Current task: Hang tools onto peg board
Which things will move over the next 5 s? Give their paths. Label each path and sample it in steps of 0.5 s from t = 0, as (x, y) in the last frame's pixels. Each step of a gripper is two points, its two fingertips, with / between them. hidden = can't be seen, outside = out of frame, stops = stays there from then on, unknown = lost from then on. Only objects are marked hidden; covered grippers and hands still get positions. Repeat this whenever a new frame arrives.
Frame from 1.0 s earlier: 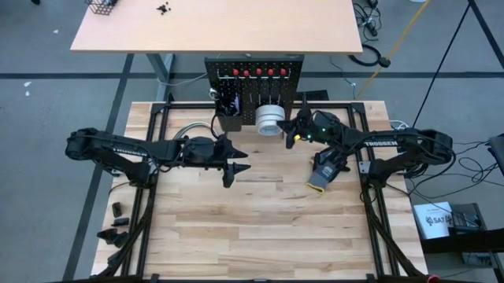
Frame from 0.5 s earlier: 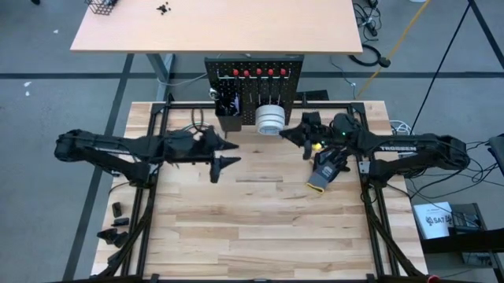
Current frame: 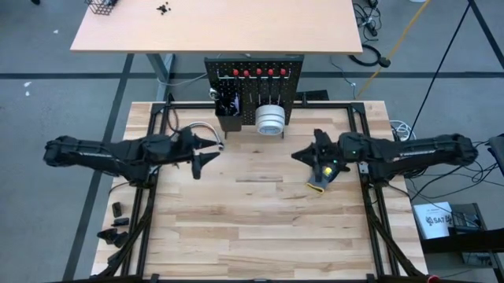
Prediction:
robot's left gripper: (218, 143)/(221, 153) (201, 143)/(204, 151) (199, 145)/(201, 152) (196, 147)/(198, 154) (199, 152)/(200, 161) stops
robot's right gripper: (289, 155)/(289, 155) (308, 152)/(308, 152) (314, 158)/(314, 158) (316, 163)/(316, 163) stops

